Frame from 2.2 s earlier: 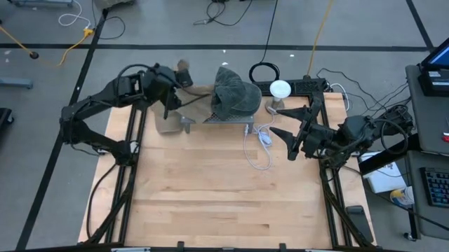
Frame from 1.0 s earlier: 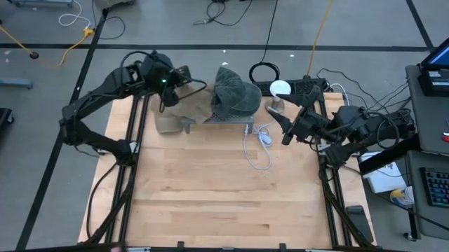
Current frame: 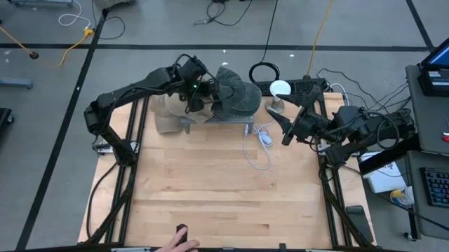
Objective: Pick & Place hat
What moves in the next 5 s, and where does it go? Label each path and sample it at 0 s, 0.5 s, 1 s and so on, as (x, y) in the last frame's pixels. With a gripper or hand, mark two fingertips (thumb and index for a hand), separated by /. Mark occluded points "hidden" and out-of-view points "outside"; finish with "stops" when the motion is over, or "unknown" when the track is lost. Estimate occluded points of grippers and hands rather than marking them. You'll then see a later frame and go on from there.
human hand: (187, 229)/(199, 242) outside outside outside outside outside outside outside outside outside (153, 223)/(143, 222)
robot's left gripper: (212, 93)/(210, 94) (218, 98)/(215, 99) (215, 84)/(210, 90) (193, 84)/(196, 91) (183, 98)/(189, 101) (187, 99)/(193, 102) (188, 99)/(194, 102) (184, 91)/(191, 93) (151, 80)/(159, 82) (146, 69)/(153, 67) (157, 76)/(162, 71)

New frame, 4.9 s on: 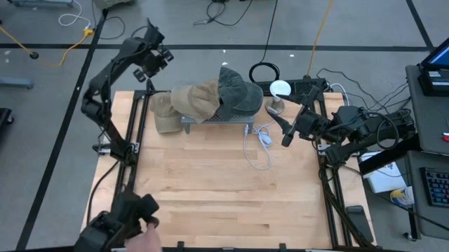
tan baseball cap: (167, 112) (167, 112) (167, 112) (167, 112) (167, 109) (167, 104) (161, 96) (156, 91) (167, 61) (173, 52) (182, 68)
human hand: (152, 223)/(142, 221) (156, 222)/(146, 224) (166, 225)/(154, 228) (169, 228)/(158, 231) (165, 234)/(155, 236) (155, 242)/(146, 242) outside outside outside outside outside
robot's left gripper: (157, 73)/(162, 69) (154, 84)/(159, 80) (159, 93)/(165, 87) (162, 102)/(168, 96) (166, 101)/(169, 98) (164, 93)/(164, 92) (153, 83)/(153, 83) (151, 81)/(151, 81) (157, 47)/(158, 47) (160, 36)/(160, 36) (176, 62)/(177, 62)

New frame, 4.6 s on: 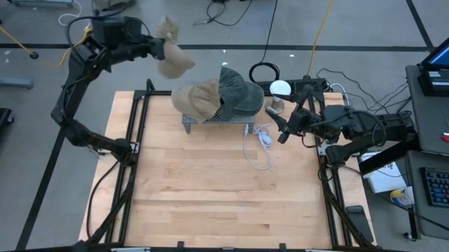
tan baseball cap: (173, 51) (184, 72) (194, 94) (196, 96) stops
robot's left gripper: (163, 39)/(163, 39) (182, 67)/(182, 67) (198, 81)/(199, 82) (206, 86)/(206, 86) (210, 90)/(210, 91) (208, 88)/(212, 92) (200, 77)/(209, 86) (171, 60)/(181, 73) (138, 74)/(143, 90) (141, 100)/(144, 114) (148, 107)/(153, 118)
robot's right gripper: (265, 110)/(272, 95) (260, 113)/(266, 98) (259, 114)/(264, 99) (259, 114)/(264, 99) (259, 114)/(264, 99) (259, 114)/(264, 99) (258, 114)/(265, 99) (270, 122)/(274, 106) (285, 122)/(289, 108) (286, 131)/(290, 119) (282, 139)/(284, 127)

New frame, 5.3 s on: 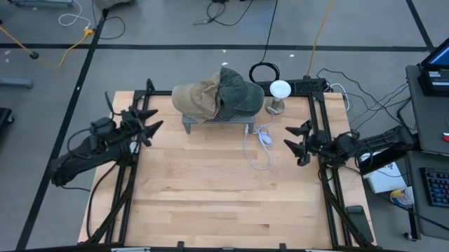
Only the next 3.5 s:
robot's left gripper: (158, 110)/(163, 121) (165, 115)/(170, 125) stops
robot's right gripper: (283, 141)/(285, 130) (281, 142)/(284, 131) (282, 143)/(284, 133) (285, 134)/(290, 125) (285, 134)/(290, 125) stops

